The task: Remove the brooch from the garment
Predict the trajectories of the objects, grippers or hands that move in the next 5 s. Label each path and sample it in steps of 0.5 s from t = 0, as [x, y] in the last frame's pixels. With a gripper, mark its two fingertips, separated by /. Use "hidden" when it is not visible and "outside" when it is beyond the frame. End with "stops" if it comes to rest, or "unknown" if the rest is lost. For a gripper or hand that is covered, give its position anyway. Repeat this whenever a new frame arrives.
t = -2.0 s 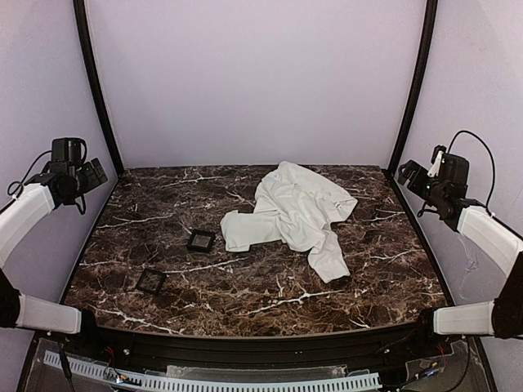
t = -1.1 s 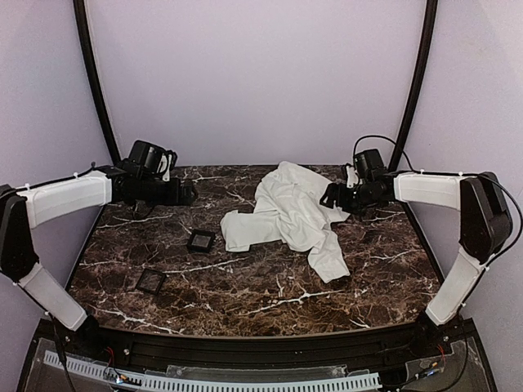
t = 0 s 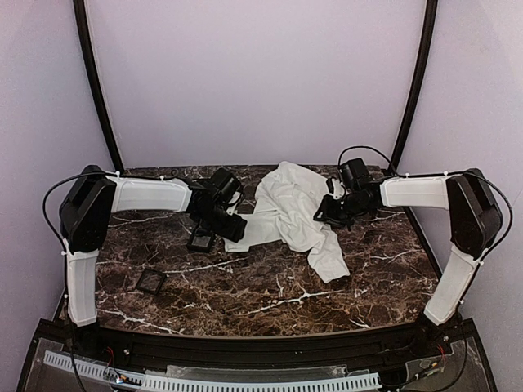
white shirt: [295, 216] [295, 216] [295, 215] [291, 201] [267, 215] [267, 215] [267, 216] [269, 216] [274, 220] [269, 242] [258, 246]
round blue and yellow brooch with white back: hidden hidden hidden hidden [284, 203] [284, 203] [284, 203] [282, 203] hidden [287, 250] [287, 250]
left gripper: [245, 222]/[239, 239] [240, 223]/[235, 236] [235, 222]/[232, 229] [202, 152]/[202, 156] [155, 179]/[154, 184] [153, 184]/[152, 189] [153, 185]/[152, 189] [149, 183]/[148, 188] [139, 176]/[139, 181] [132, 171]/[135, 187] [146, 168]/[153, 186]
right gripper: [323, 203]/[315, 219] [322, 208]/[317, 218] [323, 206]/[320, 211] [323, 162]/[322, 166] [319, 182]/[309, 197] [333, 202]/[321, 219] [330, 211]/[322, 222] [330, 218]/[329, 222] [342, 238]/[340, 243] [350, 236]/[339, 258] [315, 219]/[310, 239]

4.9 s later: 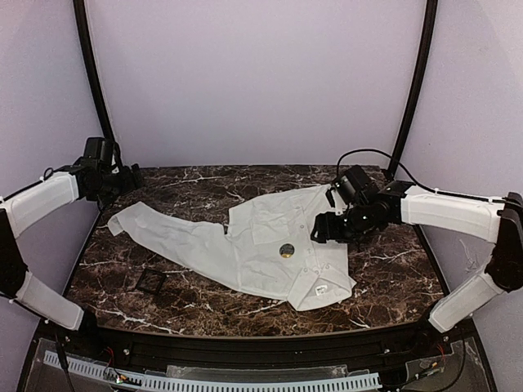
round blue and yellow brooch with white back: [287, 250] [287, 250] [296, 249] [300, 248] [301, 248] hidden hidden hidden hidden [291, 235] [289, 239]
left gripper: [137, 165]/[143, 183] [208, 190]/[217, 207] [221, 187]/[230, 204] [239, 186]/[244, 198] [246, 181]/[252, 192] [256, 206]/[264, 218] [255, 214]/[263, 225] [255, 212]/[263, 222] [264, 216]/[268, 222] [258, 221]/[271, 234] [269, 235]/[280, 251]
right gripper: [316, 218]/[311, 238] [303, 226]/[300, 245] [315, 228]/[314, 247] [321, 220]/[317, 236] [303, 206]/[296, 218] [294, 230]/[291, 243] [291, 242]/[294, 259] [290, 244]/[296, 261] [288, 238]/[289, 247] [288, 238]/[288, 243] [289, 242]/[287, 246]

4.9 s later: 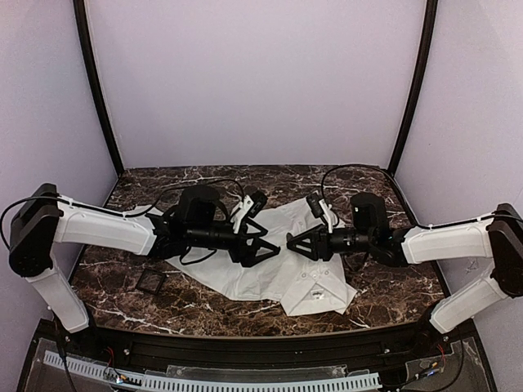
white shirt: [256, 253] [255, 255] [254, 255] [253, 253] [253, 251] [253, 251] [253, 253] [252, 259] [251, 266] [252, 272] [252, 272]
round blue and yellow brooch with white back: [289, 238] [289, 240] [288, 241] [287, 238] [284, 233] [284, 233] [286, 236] [286, 241] [281, 251] [279, 257] [279, 257]
left gripper: [267, 232]/[279, 250] [274, 242]/[281, 254] [279, 249]/[281, 255] [277, 245]/[278, 248] [275, 240]/[276, 243] [275, 240]/[275, 243] [270, 242]/[275, 251] [266, 246]/[276, 263] [271, 250]/[276, 268] [274, 253]/[275, 265] [275, 258]/[275, 263]
right gripper: [288, 242]/[287, 246] [289, 243]/[287, 247] [290, 241]/[288, 246] [291, 234]/[288, 238] [282, 234]/[280, 239] [281, 235]/[281, 240] [287, 235]/[287, 240] [289, 238]/[288, 242] [285, 247]/[284, 251] [282, 253]/[282, 257] [282, 254]/[282, 258]

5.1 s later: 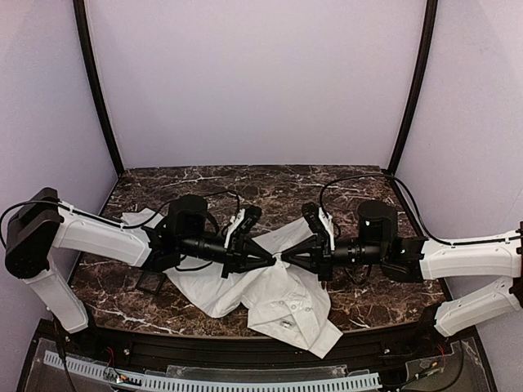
round blue and yellow brooch with white back: [279, 257] [279, 258] [279, 257] [279, 256] [277, 256] [274, 253] [269, 247] [266, 245] [273, 250] [276, 257] [275, 260]
left gripper: [275, 259]/[275, 262] [272, 259]/[272, 262] [272, 257]/[272, 261] [272, 257]/[272, 261] [272, 258]/[272, 261] [269, 255]/[269, 258] [265, 248]/[265, 251] [262, 246]/[262, 249] [268, 252]/[268, 255] [270, 258]/[270, 261] [269, 261]/[269, 264]
right gripper: [282, 254]/[282, 258] [287, 252]/[282, 269] [288, 252]/[280, 266] [287, 254]/[280, 264] [285, 256]/[280, 263] [280, 255]/[277, 260] [274, 249]/[271, 253] [270, 247]/[268, 251] [287, 239]/[280, 253] [295, 242]/[287, 258] [287, 250]/[282, 263]

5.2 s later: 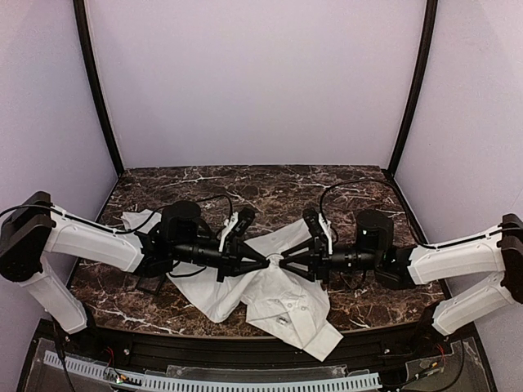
white shirt: [251, 274] [251, 274] [251, 272] [251, 270] [253, 262] [256, 251] [258, 255] stops
round blue and yellow brooch with white back: [275, 261] [274, 257] [276, 252] [281, 251] [294, 249] [304, 241] [299, 242] [280, 253] [263, 257] [256, 258] [251, 253]
round green and brown brooch: [324, 285] [324, 285] [324, 285] [324, 284] [322, 281] hidden [304, 256] [304, 256] hidden hidden hidden
left gripper: [269, 261]/[269, 265] [268, 261]/[268, 264] [267, 260]/[267, 263] [267, 253]/[267, 256] [262, 227]/[262, 230] [246, 182]/[250, 186] [222, 193]/[244, 206] [234, 227]/[248, 248] [242, 242]/[248, 258] [246, 250]/[249, 260] [244, 250]/[245, 257]
right gripper: [282, 254]/[279, 265] [280, 256]/[278, 260] [281, 252]/[280, 256] [286, 250]/[286, 254] [298, 248]/[297, 251] [307, 241]/[306, 244] [304, 241]/[303, 244] [285, 253]/[285, 256] [269, 255]/[268, 259] [261, 256]/[261, 259] [257, 256]/[257, 264]

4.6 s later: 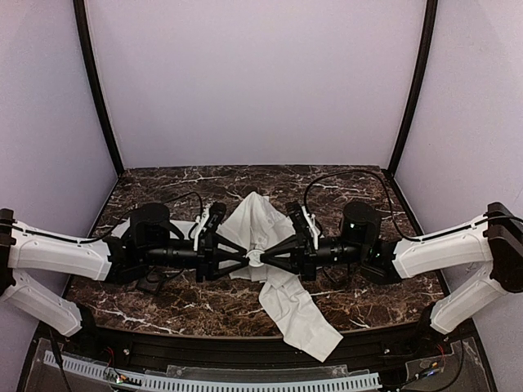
round blue and yellow brooch with white back: [256, 258] [251, 252] [246, 247] [246, 250] [247, 254] [245, 253] [243, 251] [241, 248] stops
left gripper: [247, 252]/[249, 261] [243, 250]/[245, 257] [240, 249]/[240, 253] [240, 253]/[240, 257] [241, 257]/[241, 261] [241, 257]/[241, 260] [238, 254]/[238, 257] [237, 251]/[237, 255] stops
right gripper: [261, 256]/[260, 259] [257, 256]/[256, 265] [253, 256]/[253, 271] [251, 250]/[247, 268] [251, 248]/[244, 263] [246, 253]/[242, 260] [241, 254]/[240, 258] [239, 252]/[238, 256] [239, 249]/[238, 253] [239, 247]/[238, 252] [247, 243]/[246, 248]

